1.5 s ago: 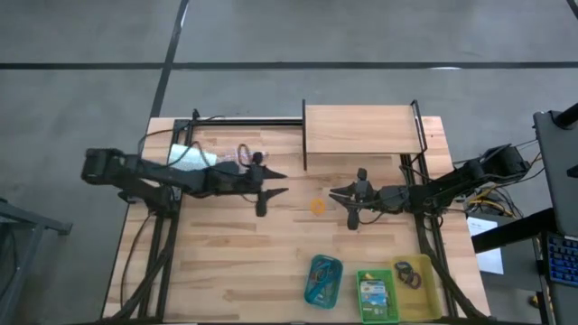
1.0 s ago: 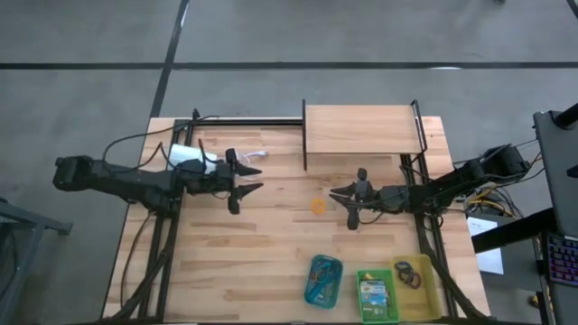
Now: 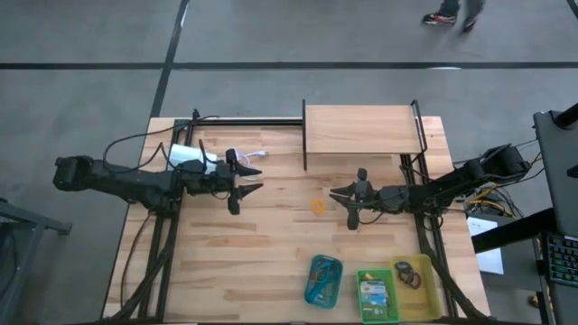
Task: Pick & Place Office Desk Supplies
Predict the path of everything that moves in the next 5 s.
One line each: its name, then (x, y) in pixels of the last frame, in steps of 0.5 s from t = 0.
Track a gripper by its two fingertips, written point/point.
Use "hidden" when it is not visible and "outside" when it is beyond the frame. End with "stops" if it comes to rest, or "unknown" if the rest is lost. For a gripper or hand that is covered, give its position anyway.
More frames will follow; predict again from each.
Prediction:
robot's left gripper: (262, 173)/(263, 185) (262, 173)/(263, 185) (262, 175)/(263, 186) (261, 179)/(262, 191) (260, 182)/(261, 194) (257, 185)/(258, 196) (255, 180)/(257, 190) stops
robot's right gripper: (329, 195)/(330, 192) (329, 195)/(330, 192) (329, 195)/(330, 191) (329, 195)/(330, 191) (329, 195)/(330, 191) (329, 195)/(329, 192) (326, 211)/(326, 208) (327, 212)/(327, 208) (320, 206)/(320, 201) (315, 203)/(316, 195) (316, 202)/(316, 196)

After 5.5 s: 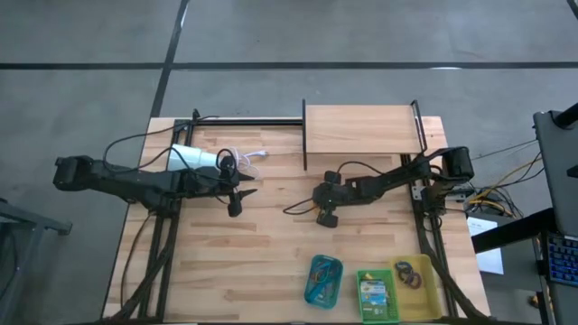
orange tape roll: (318, 207) (322, 205) (349, 212) hidden hidden hidden hidden (408, 284) stops
robot's right gripper: (316, 200)/(316, 200) (316, 196)/(316, 195) (343, 203)/(343, 202) (395, 238)/(395, 238) (417, 266)/(417, 265) (416, 276)/(416, 275) (412, 279)/(414, 274) (411, 279)/(414, 274) (410, 269)/(412, 264) (408, 258)/(409, 253) (411, 260)/(409, 250)

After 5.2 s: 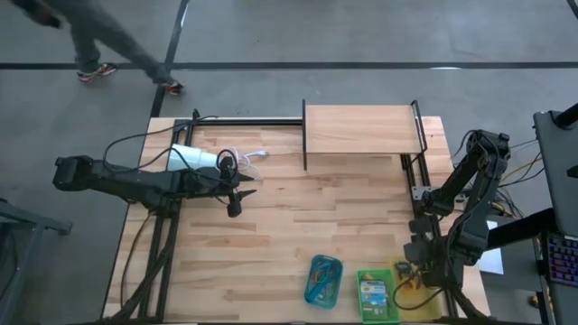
orange tape roll: (408, 284) (407, 284) (406, 281) (405, 277) (403, 269) (395, 260) (385, 252) (375, 240) (366, 227) (359, 211) (352, 194)
yellow plastic tray: (415, 287) (415, 286) (415, 283) (414, 280) (412, 272) (404, 258) (392, 244) (383, 228) (375, 213) (369, 197) (364, 181)
robot's right gripper: (410, 262)/(407, 251) (406, 261)/(404, 252) (405, 256)/(404, 249) (404, 251)/(404, 251) (403, 244)/(403, 244) (397, 228)/(397, 228) (393, 216)/(393, 216) (392, 211)/(392, 211) (389, 197)/(389, 197) (392, 176)/(392, 176) (396, 159)/(396, 159)

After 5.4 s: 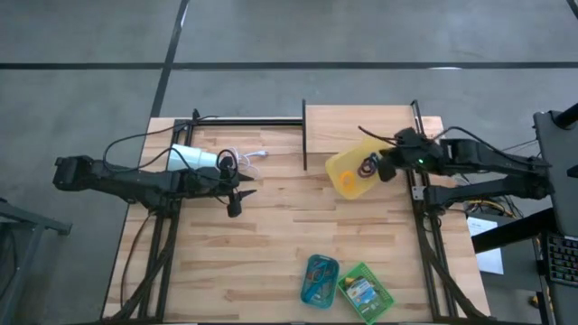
orange tape roll: (347, 180) (342, 173) (349, 167) (354, 156) (346, 147) (339, 144) (334, 142) (332, 140) stops
yellow plastic tray: (359, 168) (349, 156) (353, 145) (352, 135) (341, 127) (335, 124) (330, 122) stops
robot's right gripper: (380, 152)/(380, 152) (364, 137)/(364, 137) (359, 125)/(359, 125) (352, 115)/(352, 115) (338, 106)/(338, 106) (329, 103)/(329, 103) (328, 102)/(328, 102) (326, 99)/(326, 99) (325, 101)/(325, 98) (329, 94)/(329, 89) (330, 101)/(331, 95)

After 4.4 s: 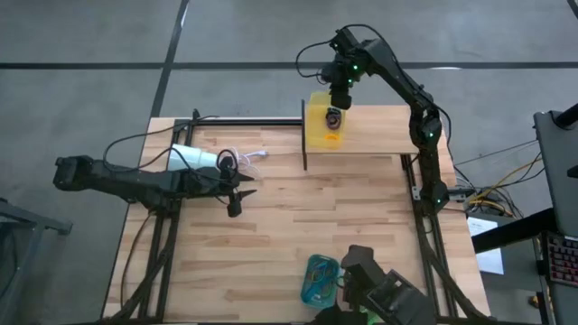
robot's right gripper: (329, 95)/(329, 90) (328, 97)/(330, 91) (327, 117)/(328, 112) (319, 167)/(321, 160) (313, 216)/(313, 207) (276, 222)/(276, 211) (268, 224)/(267, 214) (304, 228)/(304, 218) (338, 232)/(340, 223) (360, 247)/(364, 240) (381, 264)/(385, 259)

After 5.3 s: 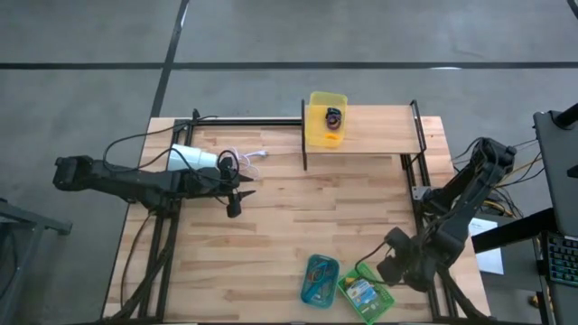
green plastic basket: (366, 293) (366, 293) (366, 293) (366, 293) (366, 292) (366, 286) (365, 278) (360, 275) (358, 270) (362, 259) (364, 223)
robot's right gripper: (385, 268)/(390, 264) (381, 275)/(389, 270) (375, 281)/(382, 275) (373, 282)/(380, 276) (376, 279)/(377, 278) (378, 275)/(378, 274) (377, 266)/(377, 266) (370, 266)/(370, 266) (368, 261)/(368, 261) (375, 252)/(375, 251) (379, 218)/(379, 218)

